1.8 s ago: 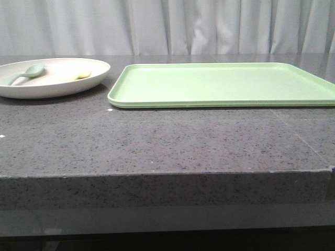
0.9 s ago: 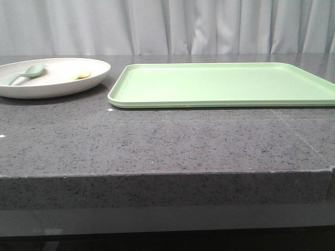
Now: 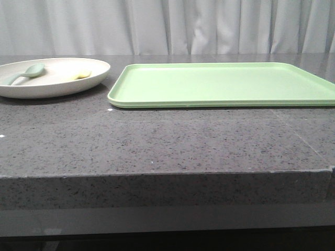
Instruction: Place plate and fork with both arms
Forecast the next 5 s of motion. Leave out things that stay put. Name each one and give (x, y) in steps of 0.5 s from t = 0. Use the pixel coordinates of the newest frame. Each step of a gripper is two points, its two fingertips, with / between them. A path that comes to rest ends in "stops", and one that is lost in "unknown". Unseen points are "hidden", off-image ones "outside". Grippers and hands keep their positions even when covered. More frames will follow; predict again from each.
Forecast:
robot's left gripper: outside outside outside outside outside outside outside outside outside/(4, 79) outside/(0, 78) outside

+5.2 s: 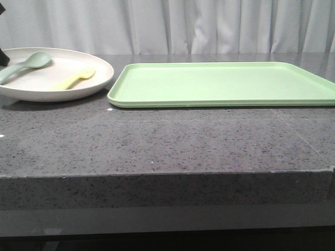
cream round plate: (51, 74) (64, 42) (121, 38) (173, 36) (214, 38) (229, 57) (225, 74) (224, 78) stops
yellow plastic fork: (74, 79) (97, 40) (149, 39) (198, 38) (237, 39) (251, 59) (246, 76) (245, 79) stops
pale green spoon: (24, 66) (40, 39) (92, 36) (141, 34) (178, 37) (191, 56) (189, 70) (188, 74) stops
robot's left gripper: outside (16, 41)/(17, 41) (71, 38)/(72, 38) (131, 37)/(132, 36) (171, 42)/(172, 41) (179, 68)/(181, 68) (177, 73)/(178, 72) (167, 82)/(187, 71) (144, 2)/outside outside outside

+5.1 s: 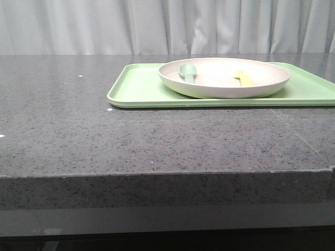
yellow plastic fork: (245, 80) (245, 80) (245, 80) (245, 80) (245, 80) (245, 80) (245, 80) (244, 80) (248, 74) hidden (328, 71)
robot's right gripper: outside outside/(305, 1) (246, 36)/(284, 38) (226, 57)/(256, 58) (228, 79)/(256, 79) (233, 79)/(252, 79) (234, 79)/(252, 79) (236, 80)/(249, 80) (239, 68)/(248, 68) outside outside

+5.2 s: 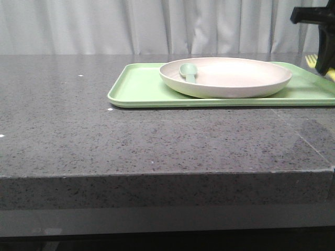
yellow plastic fork: (328, 71) (316, 79) (308, 85) (306, 88) stops
robot's right gripper: (327, 73)/outside (303, 80)/(312, 81) (301, 79)/(310, 80) (298, 77)/(321, 78) (332, 45)/outside outside outside outside outside outside outside

